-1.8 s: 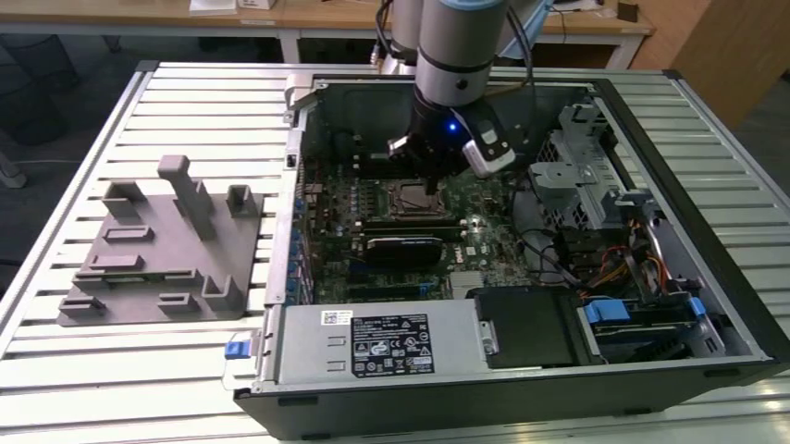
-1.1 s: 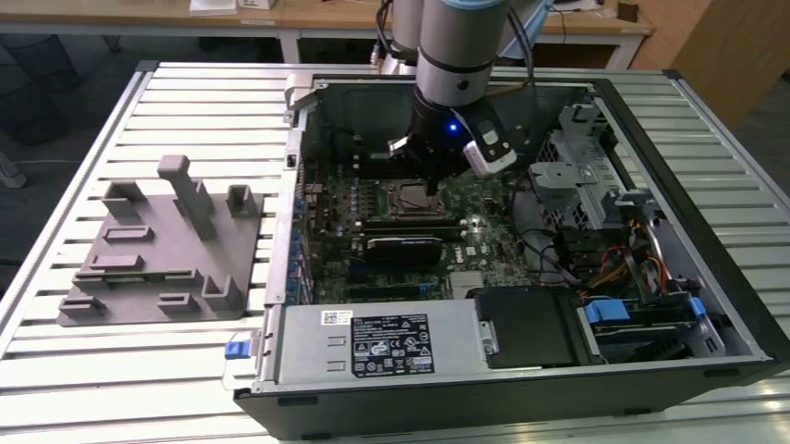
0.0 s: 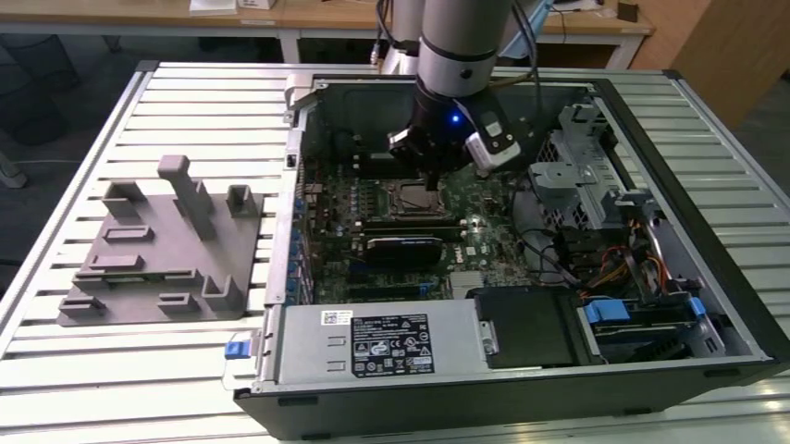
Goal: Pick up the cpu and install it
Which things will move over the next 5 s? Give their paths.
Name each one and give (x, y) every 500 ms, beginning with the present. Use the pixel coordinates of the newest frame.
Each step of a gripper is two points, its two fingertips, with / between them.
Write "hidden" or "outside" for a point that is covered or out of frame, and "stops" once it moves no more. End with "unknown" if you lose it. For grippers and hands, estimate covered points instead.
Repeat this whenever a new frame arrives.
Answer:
gripper: (429, 192)/(429, 192) (430, 198)/(429, 198) (430, 202)/(429, 202) (423, 204)/(423, 204) (422, 206)/(422, 206) (422, 208)/(422, 208) (422, 210)/(421, 210) (419, 210)/(418, 210) (416, 212)/(416, 212) (413, 215)/(413, 215) (410, 217)/(410, 217)

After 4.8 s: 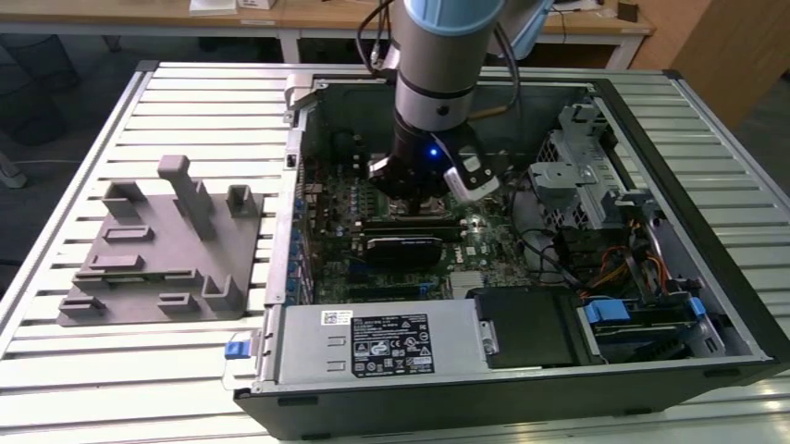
gripper: (412, 217)/(411, 217) (408, 219)/(408, 219) (407, 220)/(406, 220) (406, 222)/(406, 222) (406, 221)/(405, 221) (405, 224)/(404, 224) (401, 225)/(401, 225) (398, 225)/(397, 225) (394, 225)/(394, 226) stops

